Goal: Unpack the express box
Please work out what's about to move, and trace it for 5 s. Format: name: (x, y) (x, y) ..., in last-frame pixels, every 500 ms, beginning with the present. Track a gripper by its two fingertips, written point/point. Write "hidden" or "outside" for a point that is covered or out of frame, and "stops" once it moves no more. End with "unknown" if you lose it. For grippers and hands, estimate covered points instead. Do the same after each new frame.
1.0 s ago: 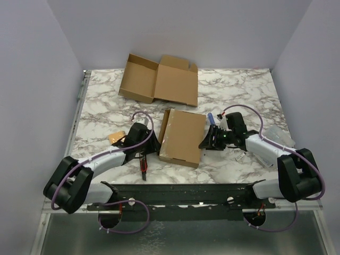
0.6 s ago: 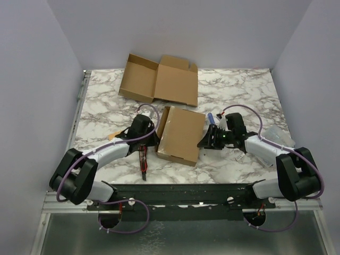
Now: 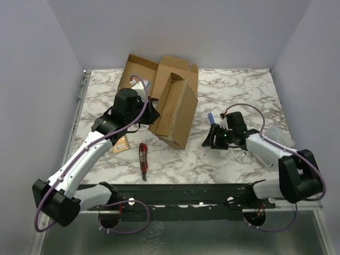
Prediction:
brown cardboard express box: (174, 112) (171, 114) (163, 118) (169, 123) (172, 123) (173, 124) (173, 124) (173, 123) (170, 123) (164, 124) (153, 127)
small clear plastic bag with part: hidden hidden (155, 129) (162, 131) (165, 131) (168, 135) (174, 131) (188, 121) (214, 105) (227, 94) (225, 96)
robot's left gripper: (159, 114)/(159, 114) (159, 118)/(159, 118) (153, 121)/(153, 121) (156, 119)/(156, 119) (159, 118)/(159, 118) (160, 120)/(160, 120) (163, 120)/(163, 120) (157, 121)/(157, 121) (148, 122)/(152, 121) (120, 119)/(139, 116) (99, 98)/(120, 95)
robot's right gripper: (203, 144)/(211, 146) (177, 117)/(189, 118) (172, 122)/(187, 122) (191, 136)/(207, 136) (177, 123)/(189, 125) (169, 124)/(179, 130) (171, 126)/(172, 126) (184, 115)/(184, 115) (223, 86)/(223, 86) (221, 81)/(226, 83) (224, 86)/(240, 90)

